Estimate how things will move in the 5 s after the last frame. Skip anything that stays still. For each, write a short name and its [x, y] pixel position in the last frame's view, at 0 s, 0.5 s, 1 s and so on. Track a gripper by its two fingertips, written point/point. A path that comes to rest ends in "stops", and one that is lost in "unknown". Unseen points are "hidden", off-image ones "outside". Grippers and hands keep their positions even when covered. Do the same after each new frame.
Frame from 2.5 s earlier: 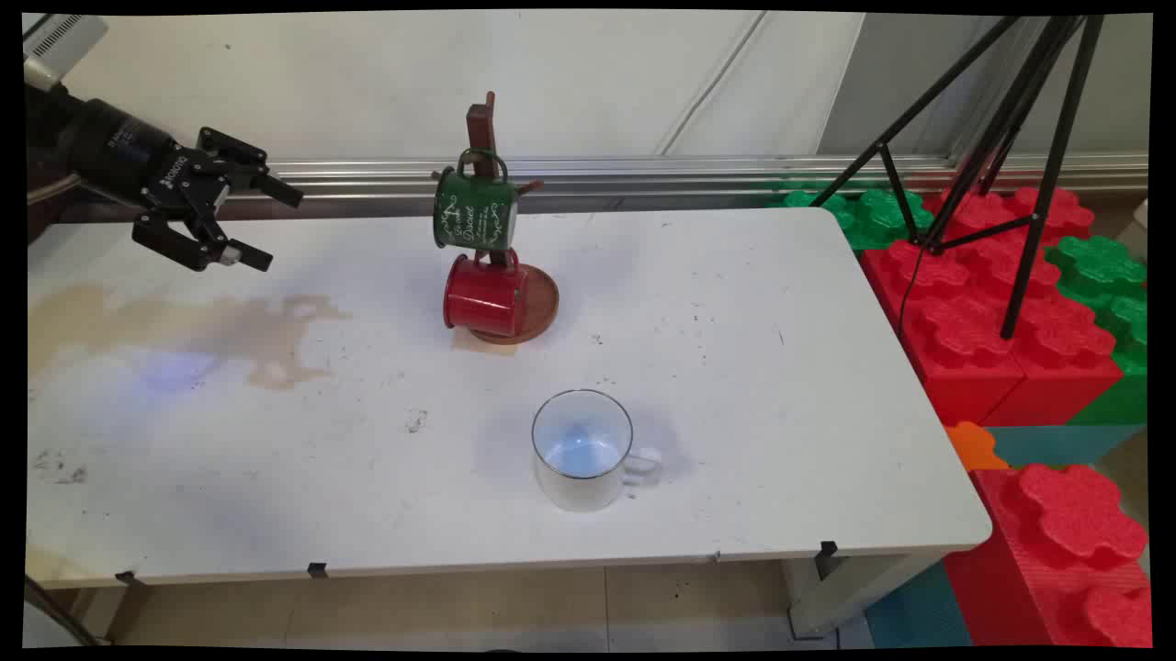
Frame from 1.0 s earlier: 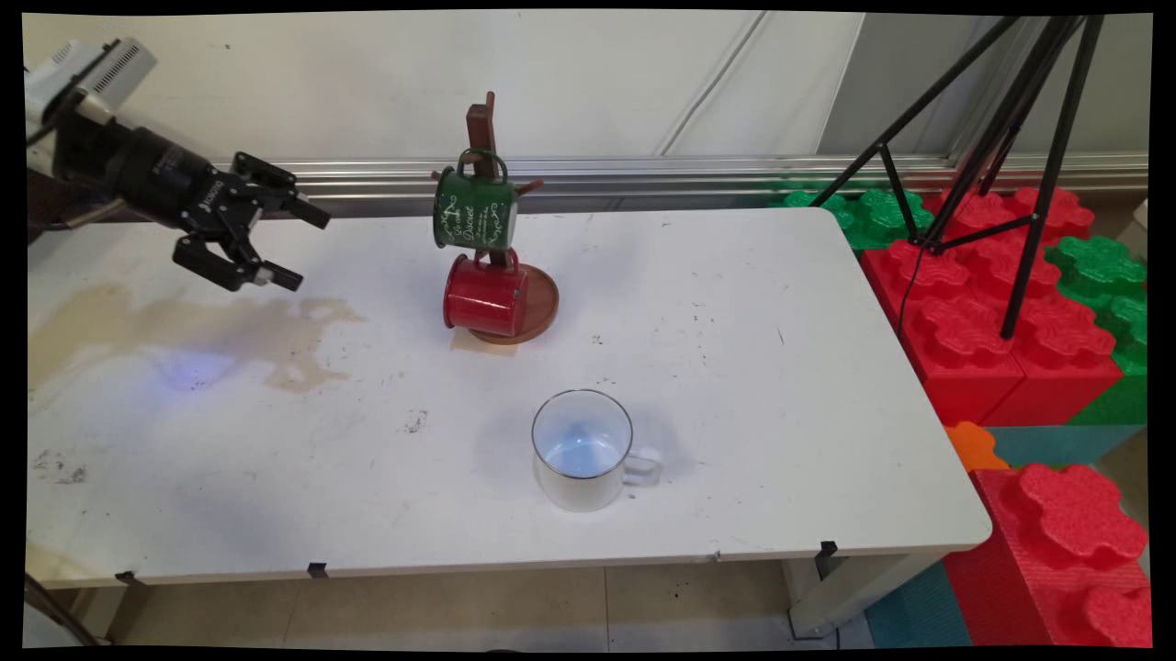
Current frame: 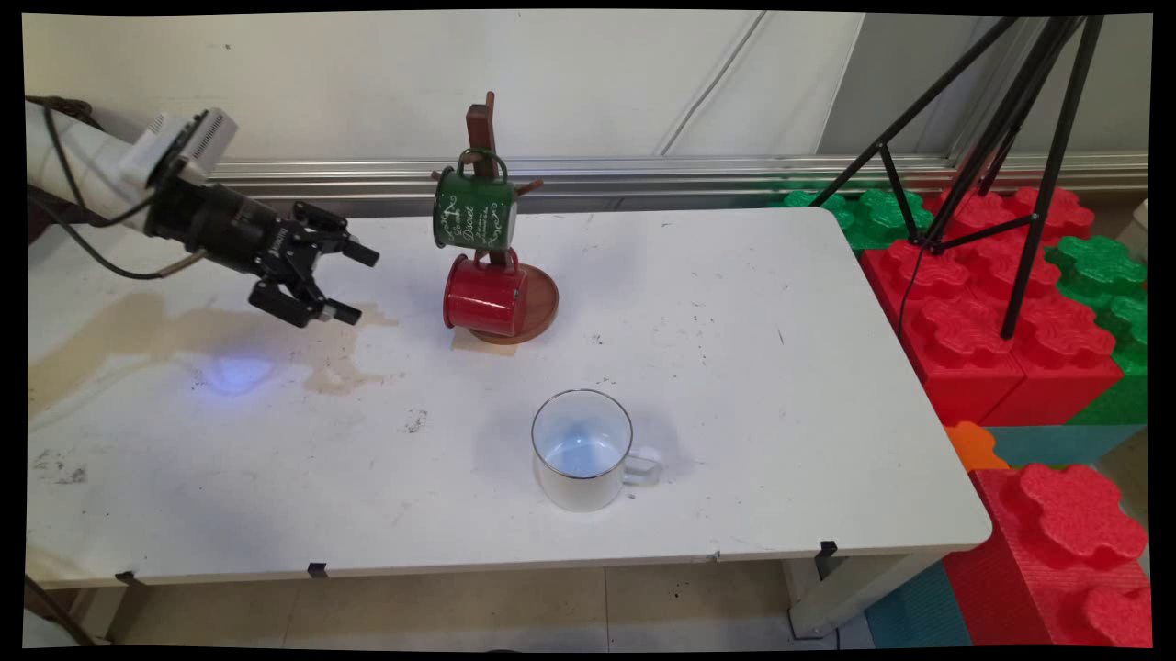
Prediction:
robot gripper: [377, 259]/[358, 318] [400, 267]/[385, 322] [422, 273]/[409, 326] [448, 278]/[435, 325] [462, 277]/[452, 322] [472, 277]/[467, 318] [477, 277]/[473, 318] [478, 277]/[472, 319] [478, 282]/[474, 319] [480, 301]/[478, 317] [481, 305]/[479, 316]

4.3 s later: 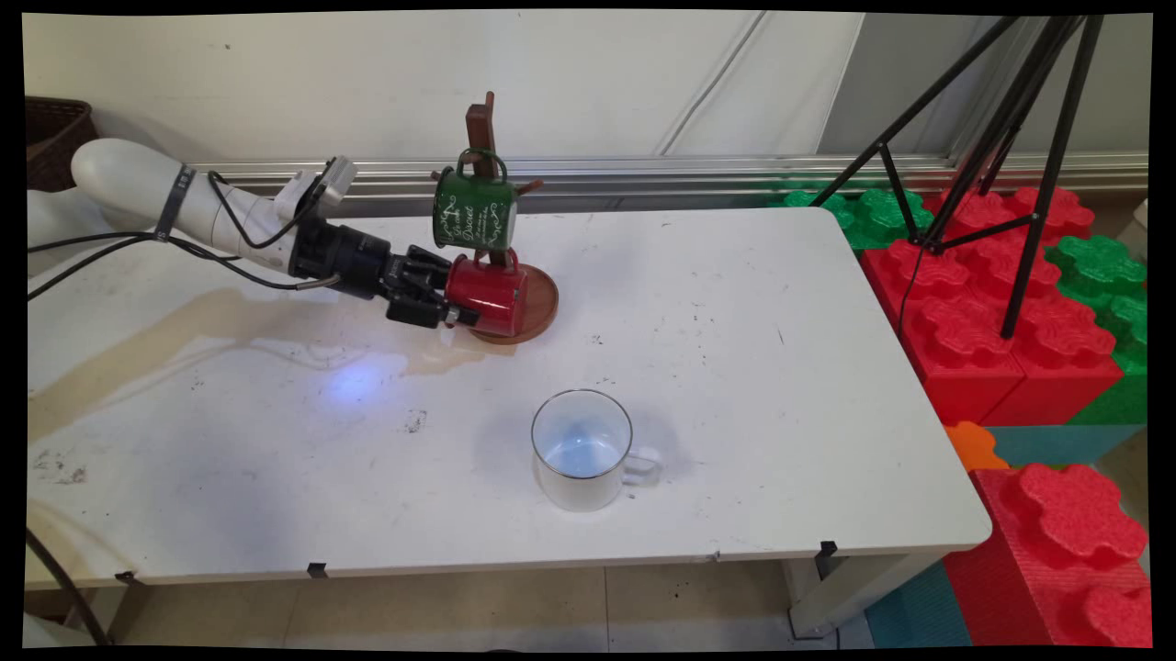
red mug: [485, 294] [485, 294] [485, 294] [480, 298] [467, 306] [449, 312] [414, 311] [374, 307] [337, 308] [315, 306] [302, 312]
robot gripper: [480, 299]/[478, 318] [481, 303]/[479, 317] [481, 307]/[479, 316] [474, 309]/[472, 319] [460, 319]/[458, 329] [440, 329]/[437, 338] [400, 330]/[396, 339] [357, 329]/[353, 339] [320, 332]/[315, 341] [297, 332]/[291, 339] [283, 338]/[278, 345]

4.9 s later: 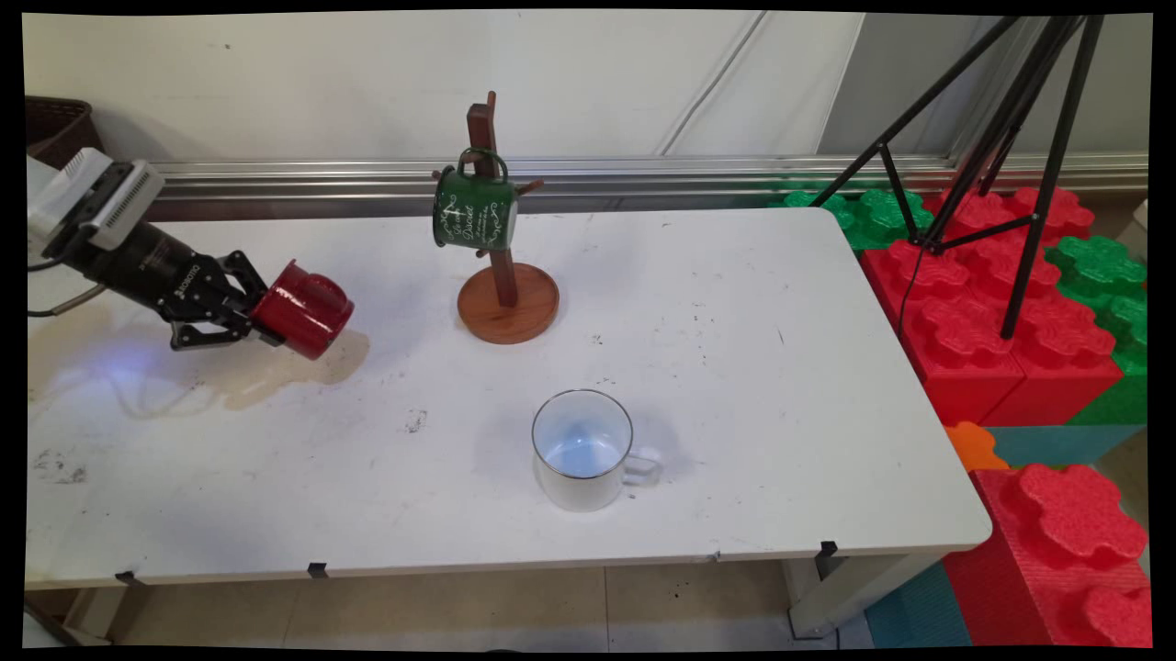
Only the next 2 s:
red mug: [303, 310] [294, 325] [289, 337] [291, 342] [299, 353]
robot gripper: [285, 336]/[279, 343] [274, 350]/[269, 357] [269, 361]/[264, 368] [272, 366]/[267, 373] [284, 345]/[261, 388]

